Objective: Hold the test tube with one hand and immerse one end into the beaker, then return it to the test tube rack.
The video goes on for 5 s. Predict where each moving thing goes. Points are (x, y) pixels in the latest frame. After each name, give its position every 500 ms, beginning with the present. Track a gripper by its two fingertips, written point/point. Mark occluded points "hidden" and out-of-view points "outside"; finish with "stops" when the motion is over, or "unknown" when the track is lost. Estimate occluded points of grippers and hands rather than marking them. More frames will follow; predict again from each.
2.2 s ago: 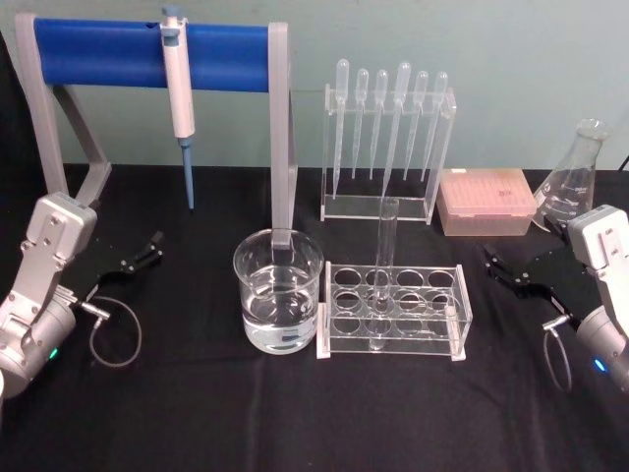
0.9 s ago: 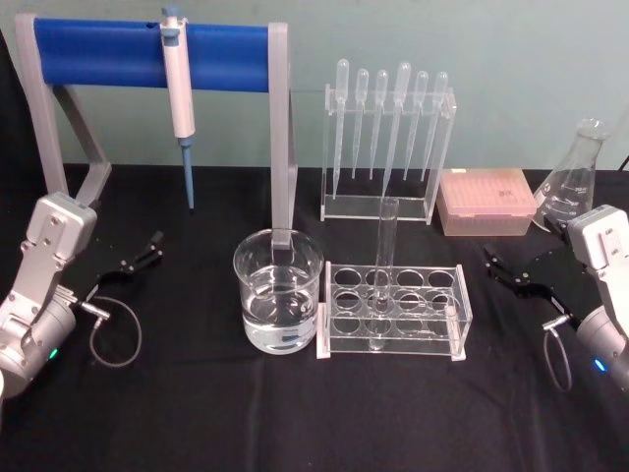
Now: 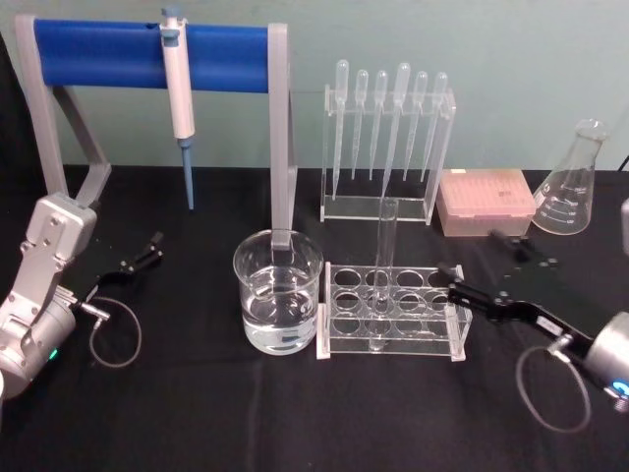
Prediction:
clear glass test tube: (383, 274) (383, 274) (383, 274) (385, 273) (393, 264) (395, 255) (396, 247) (397, 240) (397, 234) stops
robot's right gripper: (454, 274)/(505, 240) (373, 263)/(412, 237) (349, 251)/(384, 228) (360, 245)/(380, 232) (374, 240)/(383, 233) (371, 229)/(381, 220) (369, 223)/(379, 211) (370, 219)/(380, 208) (370, 212)/(380, 201) stops

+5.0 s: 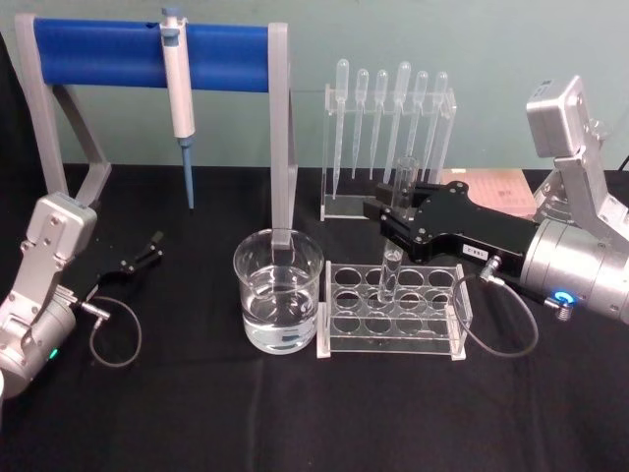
clear glass test tube: (396, 230) (396, 230) (396, 230) (396, 230) (396, 230) (395, 220) (341, 187) (292, 174) (282, 211) (281, 242) (281, 252)
robot's right gripper: (369, 211)/(379, 199) (370, 211)/(379, 200) (370, 211)/(379, 200) (370, 211)/(379, 200) (370, 211)/(379, 200) (370, 206)/(380, 195) (322, 172)/(331, 160) (257, 147)/(266, 135) (253, 194)/(261, 182) (254, 227)/(262, 216) (253, 244)/(261, 233)

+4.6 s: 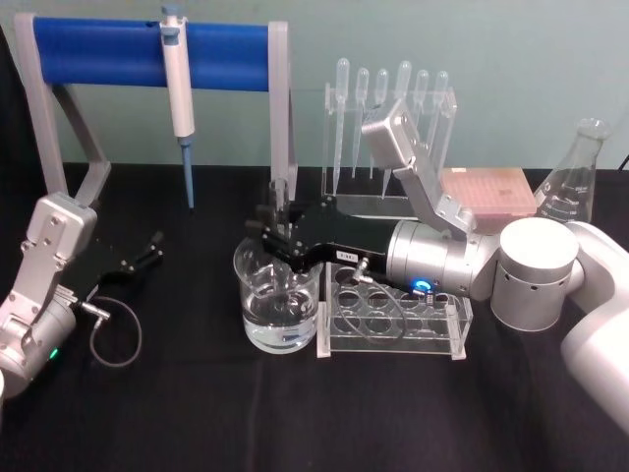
robot's right gripper: (253, 231)/(261, 219) (253, 245)/(261, 234) stops

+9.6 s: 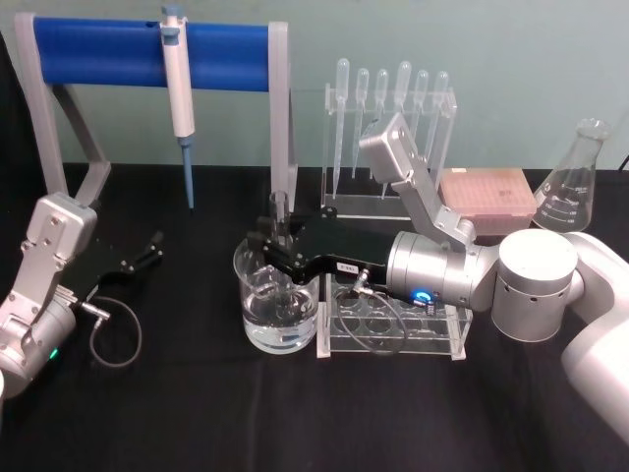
clear glass test tube: (281, 258) (281, 258) (281, 258) (281, 258) (282, 250) (294, 208) (337, 156) (386, 194) (384, 218) (383, 230) (385, 239)
robot's right gripper: (254, 243)/(262, 232) (254, 243)/(262, 232) (254, 243)/(262, 232) (254, 243)/(262, 232) (254, 243)/(262, 232) (255, 192)/(262, 179) (301, 141)/(309, 127) (357, 175)/(365, 162) (357, 202)/(366, 190) (356, 214)/(365, 202) (358, 221)/(367, 210)

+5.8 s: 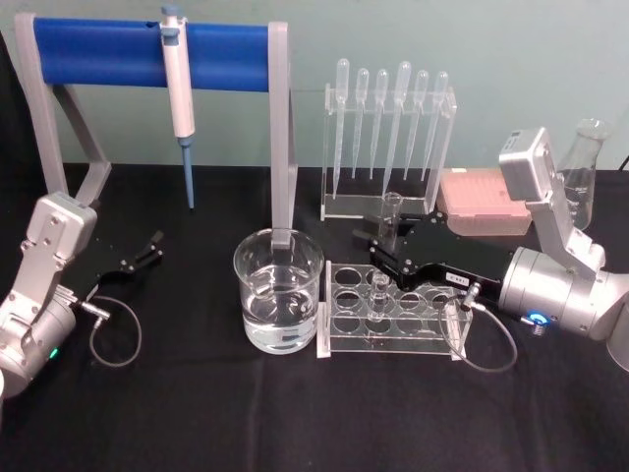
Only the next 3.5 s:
clear glass test tube: (384, 258) (382, 269) (382, 274) stops
robot's right gripper: (358, 241)/(366, 229) (357, 253)/(365, 242) (353, 265)/(368, 243) (383, 302)/(417, 257) (468, 272)/(521, 234) (481, 261)/(537, 228) (483, 256)/(539, 222) (482, 256)/(539, 222)

